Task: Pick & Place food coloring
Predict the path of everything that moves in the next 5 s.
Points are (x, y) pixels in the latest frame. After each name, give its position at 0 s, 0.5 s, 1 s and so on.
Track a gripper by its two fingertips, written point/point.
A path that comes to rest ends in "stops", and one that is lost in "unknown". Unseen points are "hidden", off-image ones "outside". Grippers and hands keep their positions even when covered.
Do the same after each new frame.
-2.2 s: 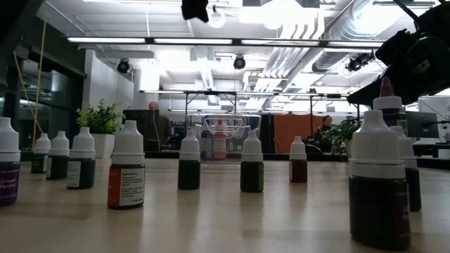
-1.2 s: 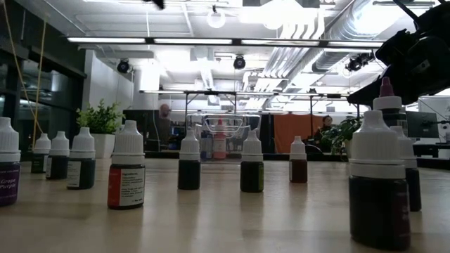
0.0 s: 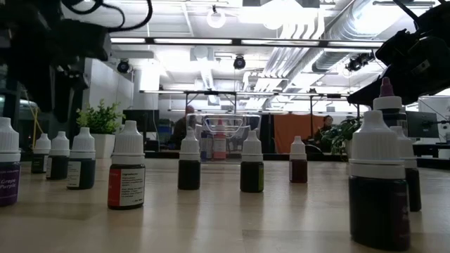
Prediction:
left gripper: (44, 112)/(63, 123) (45, 123)/(60, 132) (44, 134)/(58, 140) (36, 146)/(57, 147) (34, 148)/(57, 148) (37, 146)/(57, 147) (36, 148)/(54, 149) (33, 152)/(52, 152) (32, 154)/(50, 153) (37, 151)/(51, 151) (41, 149)/(52, 148)

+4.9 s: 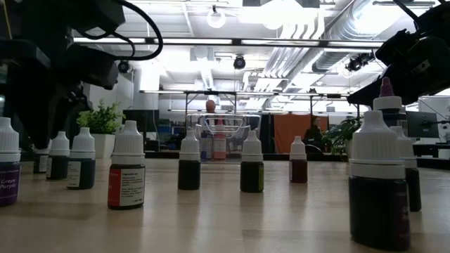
green food coloring bottle: (44, 154) (44, 154) (44, 154) (46, 154) (63, 140) (119, 72) (165, 35) (195, 44) (206, 74) (208, 100) (206, 118)
left gripper: (41, 149)/(52, 148) (41, 149)/(52, 148) (41, 149)/(51, 149) (45, 148)/(53, 148) (62, 135)/(69, 134) (116, 67)/(121, 66) (162, 31)/(164, 30) (193, 43)/(192, 41) (206, 73)/(203, 71) (209, 100)/(206, 98) (206, 118)/(204, 116)

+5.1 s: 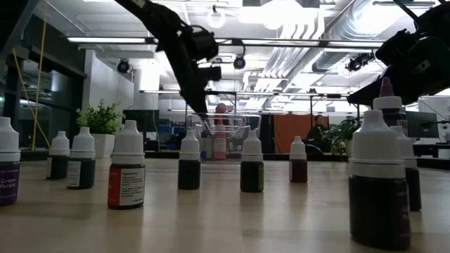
green food coloring bottle: (205, 121) (205, 141) (209, 144) (206, 145) (212, 132) (211, 138) (210, 146) (212, 147) (212, 148) stops
left gripper: (205, 120)/(202, 118) (205, 140)/(203, 138) (210, 143)/(207, 141) (207, 143)/(204, 141) (213, 130)/(210, 129) (211, 136)/(208, 135) (210, 144)/(207, 142) (212, 144)/(210, 142) (212, 143)/(209, 141) (212, 136)/(209, 134) (212, 129)/(209, 127)

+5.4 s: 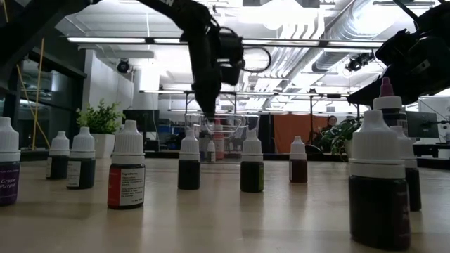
left gripper: (212, 123)/(209, 121) (199, 83)/(196, 80) (172, 53)/(171, 51) (116, 71)/(120, 70) (75, 87)/(83, 90) (56, 92)/(73, 99) (48, 93)/(77, 105) (46, 92)/(91, 109) (38, 136)/(83, 140) (42, 144)/(88, 145) (38, 152)/(81, 151)

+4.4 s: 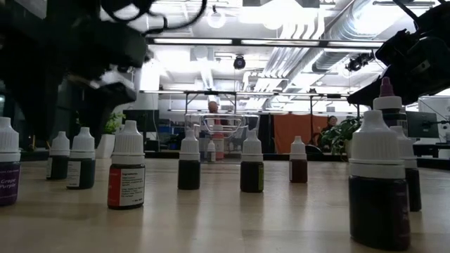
dark food coloring bottle: (58, 156) (58, 156) (59, 156) (60, 156) (62, 156) (69, 148) (101, 108) (133, 75) (167, 69) (200, 63) (218, 77)
left gripper: (43, 142)/(89, 144) (37, 152)/(82, 151) (44, 153)/(76, 151) (50, 153)/(72, 151) (57, 153)/(69, 151) (65, 145)/(76, 143) (96, 102)/(107, 102) (128, 68)/(138, 69) (163, 65)/(169, 64) (199, 62)/(199, 59) (219, 77)/(216, 74)

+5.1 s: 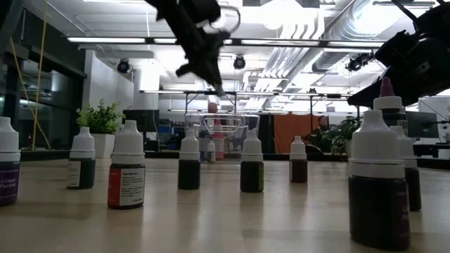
dark food coloring bottle: (217, 86) (215, 126) (219, 143) (221, 145) (222, 146) (223, 148) (223, 151) (223, 154) stops
left gripper: (218, 86)/(215, 83) (215, 125)/(212, 123) (220, 142)/(217, 140) (221, 142)/(218, 140) (222, 143)/(218, 141) (224, 143)/(219, 141) (217, 127)/(213, 124) (210, 110)/(207, 107) (200, 91)/(198, 88) (171, 69)/(173, 67) (124, 73)/(129, 72)

